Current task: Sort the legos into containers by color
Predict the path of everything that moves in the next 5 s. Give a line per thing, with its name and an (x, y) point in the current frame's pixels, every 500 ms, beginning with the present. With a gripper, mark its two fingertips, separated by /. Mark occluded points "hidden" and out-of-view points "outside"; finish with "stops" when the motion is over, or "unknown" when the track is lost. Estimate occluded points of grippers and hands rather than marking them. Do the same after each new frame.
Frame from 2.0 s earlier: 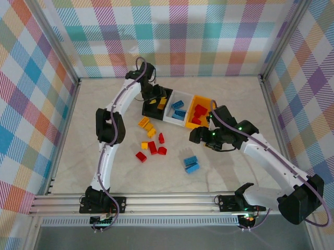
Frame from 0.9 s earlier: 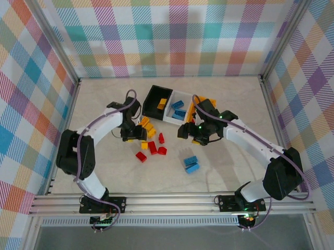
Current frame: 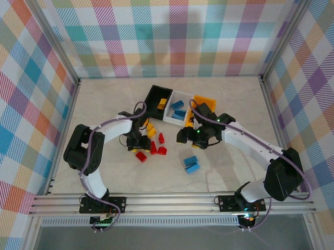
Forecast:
small yellow lego: hidden (143, 146) (142, 143) (147, 108) (150, 107) stops
blue studded lego: (190, 160) (190, 160) (190, 160) (190, 160) (190, 160) (190, 160) (190, 160) (190, 160) (186, 142) (181, 122) (178, 109)
robot's left gripper: (137, 151)/(147, 151) (139, 147)/(149, 147) (139, 146)/(145, 146) (144, 101)/(149, 100) (151, 103)/(159, 102) (146, 105)/(156, 104) (134, 131)/(144, 130) (131, 133)/(142, 132) (131, 134)/(142, 133) (130, 140)/(141, 138) (126, 152)/(138, 149)
robot's right gripper: (179, 142)/(191, 145) (180, 144)/(193, 147) (180, 144)/(193, 147) (182, 145)/(195, 148) (185, 146)/(199, 149) (182, 147)/(195, 150) (182, 158)/(199, 156) (184, 161)/(199, 156) (188, 160)/(198, 156) (175, 124)/(187, 121) (173, 106)/(185, 104)

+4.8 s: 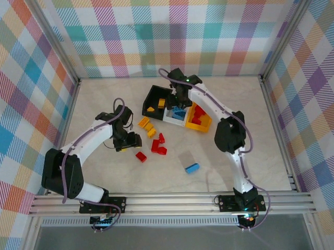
red rectangular lego: (141, 157) (141, 157) (141, 157) (141, 155) (153, 134) (180, 113) (200, 116) (201, 119) stops
robot's left gripper: (127, 149)/(139, 147) (126, 156)/(139, 152) (131, 160)/(143, 153) (135, 161)/(142, 156) (145, 138)/(150, 134) (185, 108)/(190, 106) (198, 115)/(204, 112) (198, 114)/(205, 111) (182, 116)/(191, 113) (160, 128)/(169, 125) (151, 130)/(160, 127)
robot's right gripper: (171, 107)/(183, 105) (174, 103)/(188, 102) (179, 114)/(194, 113) (186, 123)/(202, 123) (193, 134)/(210, 135) (202, 152)/(217, 157) (202, 157)/(216, 163) (202, 159)/(216, 166) (188, 161)/(205, 165) (185, 162)/(200, 170) (187, 163)/(194, 171)

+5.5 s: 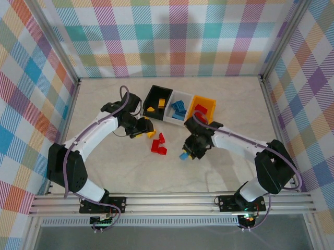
long blue lego: (186, 155) (181, 139) (176, 124) (172, 110) stops
long red lego: (155, 146) (155, 146) (155, 146) (155, 146) (155, 146) (155, 146) (154, 146) (153, 143) (172, 131) (197, 116) (202, 116)
robot's left gripper: (142, 134)/(151, 131) (135, 145)/(144, 142) (133, 148)/(142, 145) (133, 148)/(143, 145) (139, 150)/(149, 147) (147, 145)/(158, 143) (152, 146)/(161, 145) (151, 145)/(157, 145) (173, 110)/(179, 108) (197, 112)/(203, 109) (198, 112)/(205, 108)
robot's right gripper: (186, 152)/(189, 155) (181, 102)/(184, 104) (175, 97)/(183, 104) (175, 97)/(185, 104) (179, 123)/(190, 127) (184, 143)/(196, 147) (185, 145)/(197, 149) (184, 144)/(196, 149) (197, 135)/(210, 140) (205, 138)/(218, 143) (206, 140)/(219, 145)

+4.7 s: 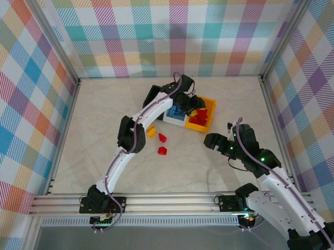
square red lego: (162, 151) (162, 151) (162, 151) (162, 150) (162, 148) (165, 144) (182, 127) (196, 113) stops
robot's left gripper: (198, 113)/(204, 109) (198, 111)/(206, 107) (174, 114)/(182, 112) (132, 136)/(141, 132) (126, 134)/(135, 130) (126, 135)/(135, 130) (127, 136)/(136, 131) (136, 138)/(145, 134) (136, 137)/(145, 133) (136, 137)/(145, 132) (133, 138)/(142, 133)
robot's right gripper: (206, 139)/(219, 144) (205, 140)/(218, 145) (178, 147)/(193, 147) (161, 158)/(167, 144) (160, 156)/(164, 143) (162, 150)/(164, 146) (174, 137)/(178, 133) (197, 116)/(202, 115) (196, 115)/(204, 115) (180, 123)/(189, 117) (162, 148)/(168, 135)

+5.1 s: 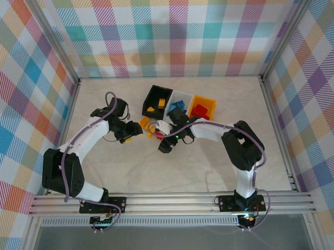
small red sloped lego: (159, 135) (159, 135) hidden hidden hidden hidden (200, 108) (201, 111) stops
robot's left gripper: (131, 139)/(140, 134) (127, 140)/(136, 135) (126, 140)/(136, 136) (128, 140)/(137, 135) (131, 141)/(139, 136) (135, 140)/(144, 136) (135, 142)/(145, 138) (141, 138)/(153, 134) (146, 134)/(157, 132) (152, 139)/(156, 139) (152, 148)/(156, 147)
robot's right gripper: (160, 148)/(166, 135) (156, 143)/(163, 131) (158, 138)/(161, 133) (166, 146)/(168, 142) (190, 130)/(193, 128) (195, 106)/(199, 107) (195, 107)/(203, 108) (193, 123)/(202, 122) (195, 131)/(205, 130) (195, 132)/(205, 131) (194, 137)/(204, 137)

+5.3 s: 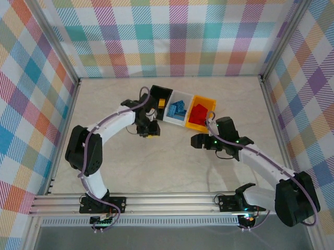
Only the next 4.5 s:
yellow stepped lego: (153, 135) (154, 107) (156, 104) (155, 106) (155, 106) (155, 106) hidden (156, 105) stops
robot's left gripper: (153, 136)/(157, 135) (153, 102)/(157, 101) (154, 104)/(159, 103) (153, 106)/(159, 104) (137, 122)/(147, 120) (125, 143)/(136, 139) (122, 146)/(133, 142) (121, 147)/(133, 143) stops
robot's right gripper: (191, 141)/(200, 142) (189, 140)/(199, 140) (193, 142)/(204, 142) (193, 144)/(204, 145) (170, 146)/(181, 142) (145, 134)/(154, 126) (145, 135)/(155, 124) (146, 135)/(153, 125) (146, 135)/(150, 129) (153, 134)/(158, 129)

